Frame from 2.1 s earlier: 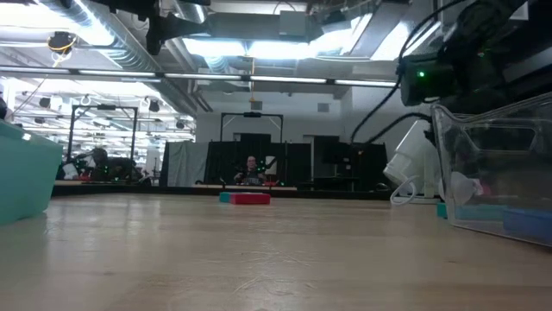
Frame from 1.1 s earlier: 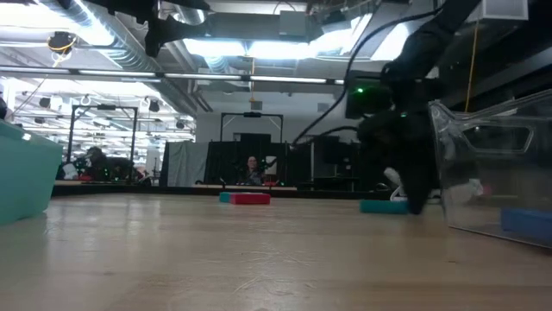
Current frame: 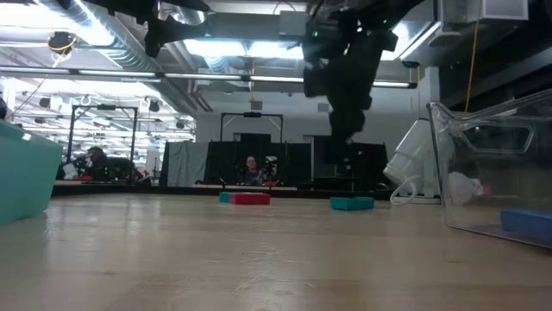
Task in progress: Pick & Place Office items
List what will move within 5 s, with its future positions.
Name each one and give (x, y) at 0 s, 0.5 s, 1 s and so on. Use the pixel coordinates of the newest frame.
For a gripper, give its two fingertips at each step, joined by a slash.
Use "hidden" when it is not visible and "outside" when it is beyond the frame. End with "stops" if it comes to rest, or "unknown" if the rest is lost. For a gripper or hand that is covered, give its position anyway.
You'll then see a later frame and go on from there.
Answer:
teal eraser block: (352, 204) (352, 204) (352, 204) (352, 204) (352, 204) (348, 201) (348, 174) (434, 99) (519, 24) (545, 95) hidden
clear plastic bin: (504, 169) (504, 169) (504, 169) (504, 169) (504, 169) (504, 169) (504, 169) (504, 169) (504, 169) (501, 136) (500, 143)
blue eraser block: (530, 225) (530, 225) (530, 225) (530, 225) (530, 225) (530, 225) (530, 225) (530, 225) (530, 225) (527, 190) (497, 203)
robot's left gripper: (206, 34)/(210, 12) (205, 38)/(209, 15) (205, 38)/(209, 16) (205, 37)/(209, 14) (205, 38)/(208, 16) (203, 43)/(207, 21) (203, 44)/(207, 23) (203, 44)/(207, 22) (203, 43)/(207, 22) (203, 45)/(207, 24) (202, 47)/(208, 27)
robot's right gripper: (329, 141)/(330, 149) (342, 170)/(335, 177) (332, 169)/(344, 179) (341, 177)/(320, 171) (360, 204)/(334, 199) (355, 215)/(343, 213) (307, 155)/(303, 161) outside outside outside outside

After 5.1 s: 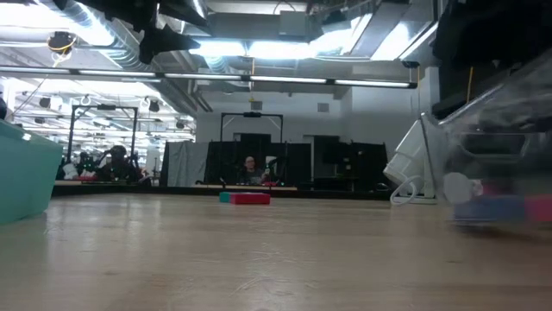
teal eraser block: hidden (523, 19) (549, 195) (550, 223) stops
clear plastic bin: (500, 147) (500, 171) stops
blue eraser block: (490, 208) (474, 217) stops
red eraser block: (543, 208) (529, 221) stops
robot's left gripper: (202, 47)/(208, 27) (202, 47)/(208, 27) (202, 46)/(207, 25) (202, 46)/(208, 25) (202, 45)/(208, 25) (204, 42)/(207, 21) (199, 56)/(204, 39) (177, 91)/(186, 79) (178, 104)/(188, 94) (209, 154)/(216, 150) (229, 172)/(232, 170)
robot's right gripper: outside outside/(547, 37) outside/(550, 79) outside/(498, 45) (325, 26)/(327, 48) (285, 28)/(295, 33) (279, 89)/(289, 96) (267, 131)/(274, 138) (254, 127)/(260, 131) (259, 29)/(263, 37) outside

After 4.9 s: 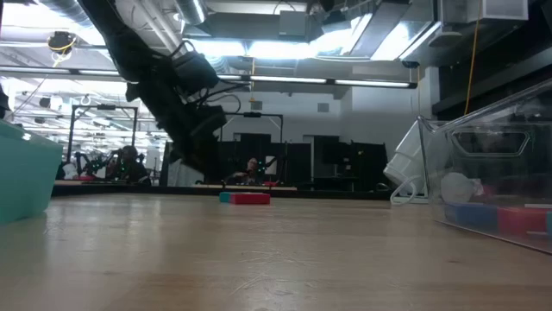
teal eraser block: (229, 198) (229, 198) (229, 198) (229, 198) (228, 198) (227, 198) (227, 197) (249, 108) hidden hidden hidden
robot's left gripper: (220, 180)/(222, 179) (232, 168)/(246, 159) (239, 189)/(253, 186) (229, 201)/(242, 201) (218, 205)/(233, 204) (211, 208)/(227, 207) (220, 205)/(228, 203) (247, 130)/(250, 118) outside outside outside

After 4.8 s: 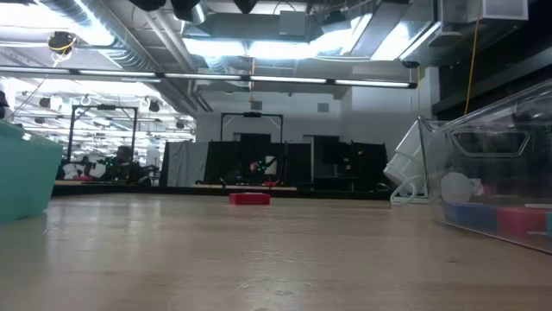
red eraser block: (526, 221) (526, 221) (526, 221) (526, 221) (526, 221) (526, 221) (526, 221) (526, 221) (526, 221) (515, 220) (515, 220)
robot's left gripper: outside outside outside outside outside (259, 71)/(261, 54) (225, 107)/(233, 107) (230, 105)/(237, 103) (231, 105)/(239, 102) (234, 109)/(242, 102) (236, 125)/(243, 120)
robot's right gripper: outside outside outside outside outside outside outside (479, 59)/(482, 66) outside outside (386, 26)/(404, 52)

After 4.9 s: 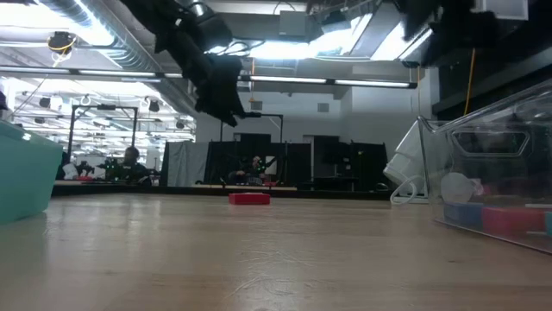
red eraser block: (250, 199) (250, 199) (250, 199) (250, 199) (249, 198) (248, 198) (285, 117) (281, 3) hidden hidden hidden
robot's left gripper: (237, 124)/(244, 117) (244, 147)/(252, 143) (246, 180)/(256, 178) (239, 183)/(253, 185) (236, 205)/(249, 209) (236, 210)/(244, 211) (287, 130)/(289, 115) (294, 5)/outside outside outside outside
robot's right gripper: (408, 40)/(425, 65) outside/(361, 17) outside/(352, 8) outside/(351, 5) outside/(350, 4) outside/(350, 7) outside outside outside outside outside

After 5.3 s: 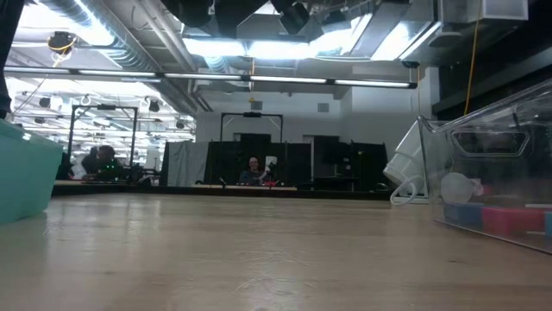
red eraser block: hidden hidden hidden hidden hidden hidden (489, 67) (503, 148) (515, 213) stops
robot's left gripper: outside outside outside outside (300, 34)/(291, 6) (269, 89)/(270, 71) (255, 112)/(259, 99) (257, 108)/(263, 95) (260, 53)/(265, 38) outside outside
robot's right gripper: outside outside outside outside outside outside outside (538, 75)/outside (425, 44)/(433, 81) outside outside

